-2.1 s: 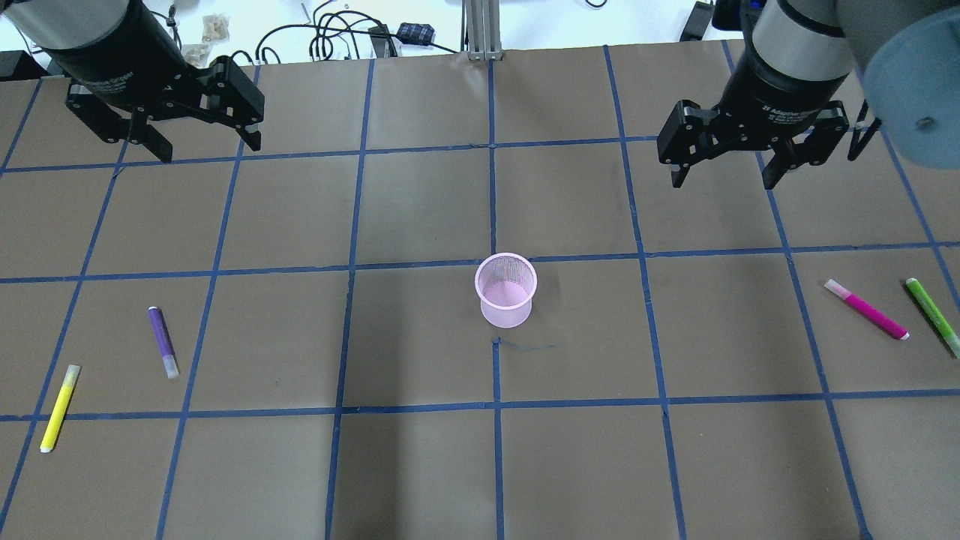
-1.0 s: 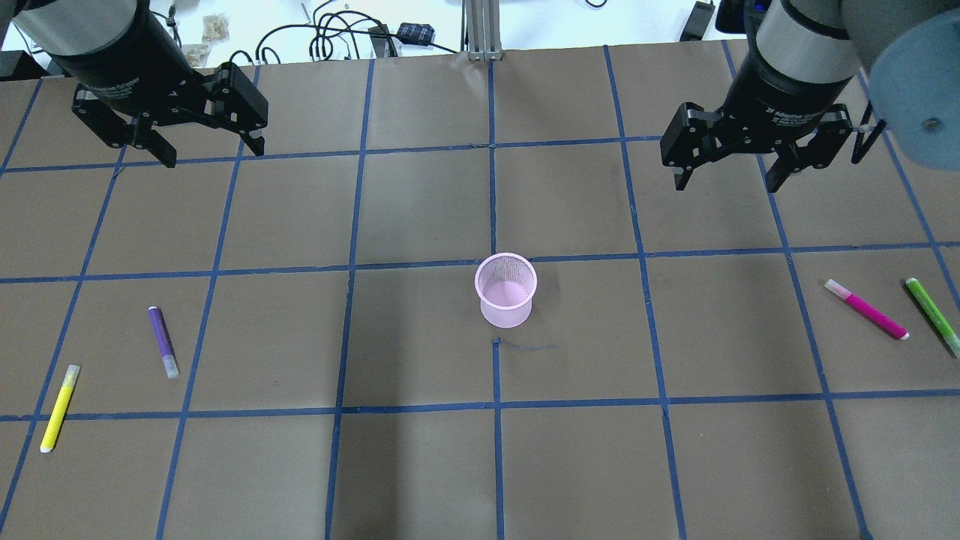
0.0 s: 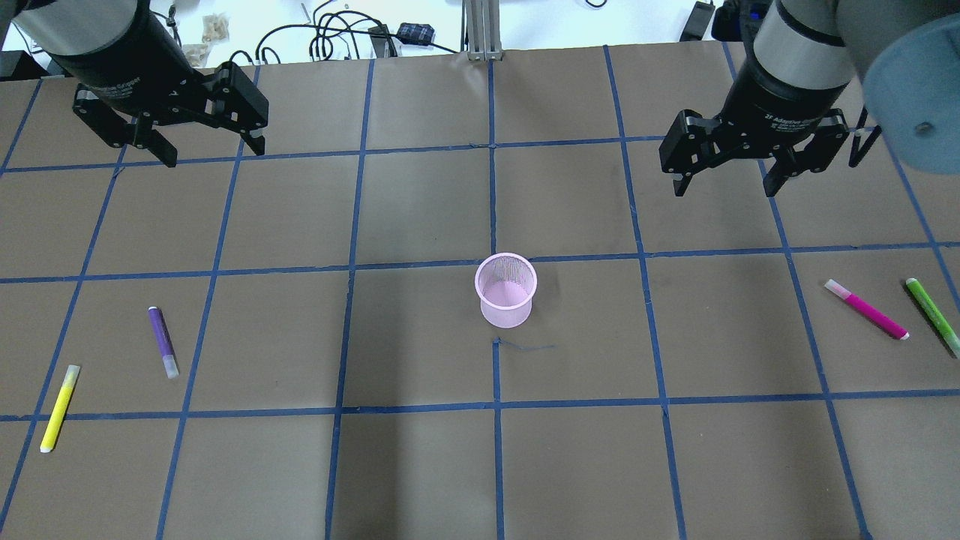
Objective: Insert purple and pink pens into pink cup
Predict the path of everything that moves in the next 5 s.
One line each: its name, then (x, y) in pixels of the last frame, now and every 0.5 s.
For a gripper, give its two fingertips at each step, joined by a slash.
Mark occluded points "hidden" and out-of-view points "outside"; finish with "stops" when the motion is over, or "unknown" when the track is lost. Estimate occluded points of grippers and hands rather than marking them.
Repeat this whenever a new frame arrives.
pink pen: (867, 310) (867, 310) (867, 310) (867, 310) (867, 310) (867, 310) (867, 310) (867, 310) (867, 311) (870, 313) (850, 281)
robot's right gripper: (681, 189)/(765, 189) (741, 185)/(820, 175) (820, 209)/(888, 190) (885, 238)/(936, 205) (915, 286)/(949, 248) (900, 310)/(925, 269) (887, 327)/(914, 285) (880, 339)/(903, 300) (882, 334)/(892, 315) (891, 334)/(896, 325) (902, 312)/(908, 304)

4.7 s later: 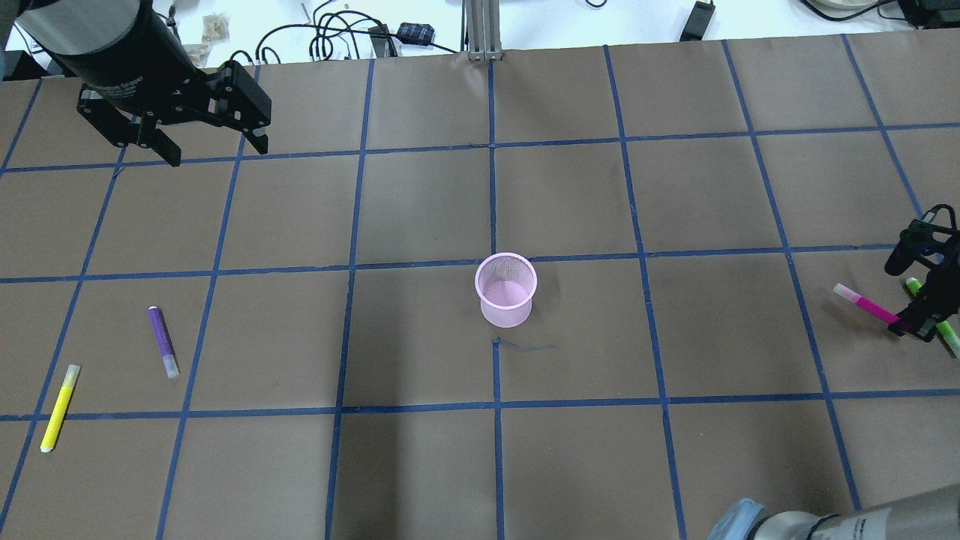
pink pen: (878, 310) (835, 264) (792, 218) (733, 214) (671, 221) (606, 236) (561, 259) (543, 280) (532, 292) hidden (506, 293)
robot's left gripper: (181, 159)/(261, 147) (181, 159)/(261, 147) (181, 160)/(261, 148) (179, 159)/(259, 152) (178, 157)/(258, 153) (179, 157)/(258, 153) (176, 160)/(255, 156) (184, 174)/(262, 169) (184, 175)/(261, 170) (142, 182)/(216, 177) (114, 204)/(181, 196)
robot's right gripper: (898, 329)/(903, 321) (898, 290)/(904, 282) (821, 233)/(829, 226) (718, 229)/(729, 222) (674, 240)/(684, 231) (618, 248)/(624, 237) (583, 272)/(587, 260) (562, 292)/(565, 280) (550, 306)/(552, 294) (545, 313)/(550, 287) (539, 311)/(554, 250)

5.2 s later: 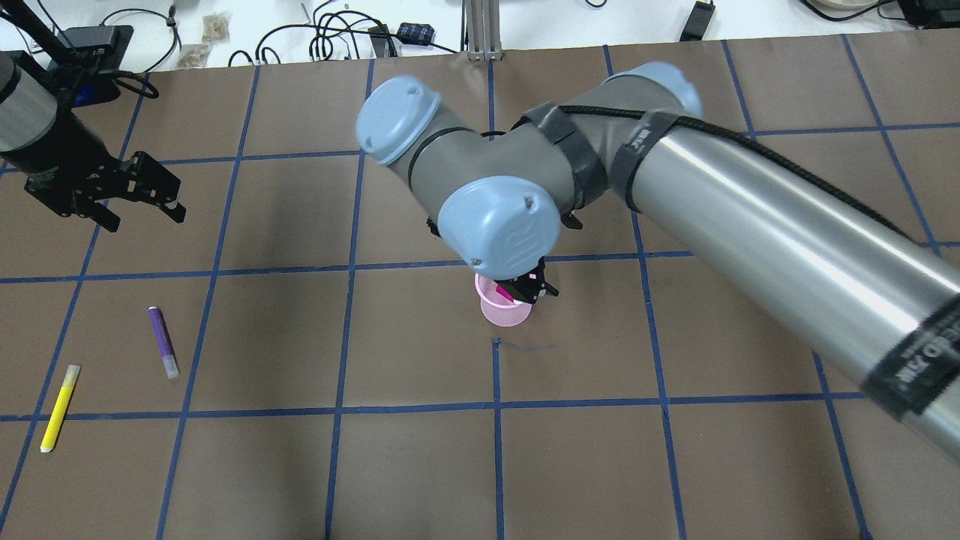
purple pen: (163, 342) (163, 342) (163, 342) (163, 342) (163, 342) (163, 342) (163, 342) (163, 342) (163, 337) (163, 322) (162, 306)
robot's left gripper: (118, 225)/(179, 216) (113, 257)/(172, 247) (98, 276)/(155, 260) (112, 297)/(167, 276) (115, 309)/(167, 284) (116, 325)/(167, 298) (118, 334)/(167, 306) (127, 337)/(174, 311) (147, 331)/(167, 320) (152, 324)/(162, 318) (156, 282)/(165, 277)
robot's right gripper: (556, 289)/(579, 228) (641, 226)/(690, 176) (710, 185)/(780, 156) (683, 190)/(762, 185) (631, 213)/(710, 210) (630, 211)/(710, 210) (662, 202)/(743, 205) stops

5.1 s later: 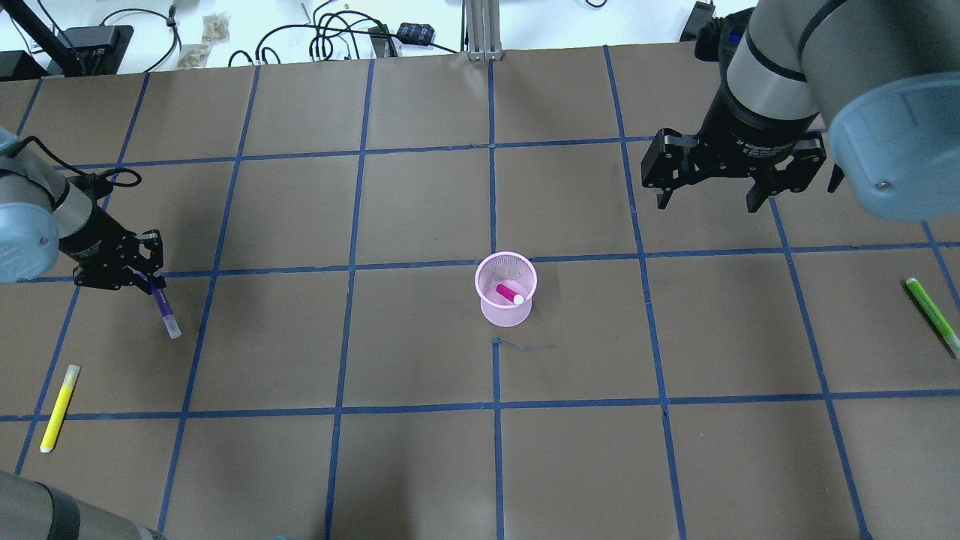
purple pen: (162, 303) (220, 262) (283, 234) (355, 228) (428, 235) (481, 242) (501, 247) hidden hidden hidden hidden
robot's left gripper: (162, 274)/(172, 269) (204, 244)/(214, 239) (268, 209)/(279, 204) (338, 203)/(349, 199) (413, 210)/(425, 207) (460, 210)/(472, 206) (476, 201)/(488, 197) (476, 202)/(488, 198) (478, 201)/(490, 196) (478, 216)/(490, 211) (482, 227)/(493, 222)

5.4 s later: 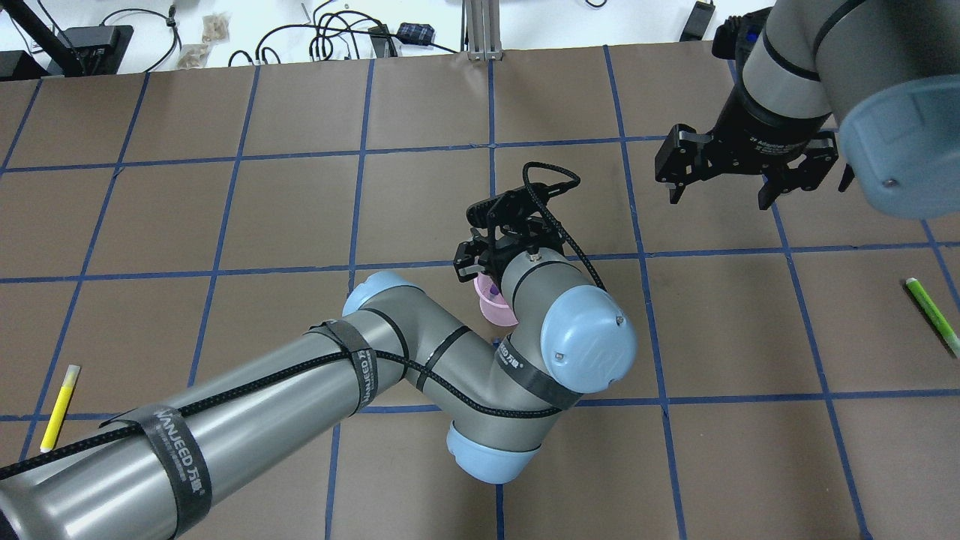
robot's left gripper: (480, 228)/(496, 222) (468, 226)/(528, 203) (459, 196)/(525, 176) (385, 152)/(459, 138) (287, 155)/(362, 143) (260, 177)/(332, 163) (260, 166)/(331, 153) (251, 166)/(325, 160) stops

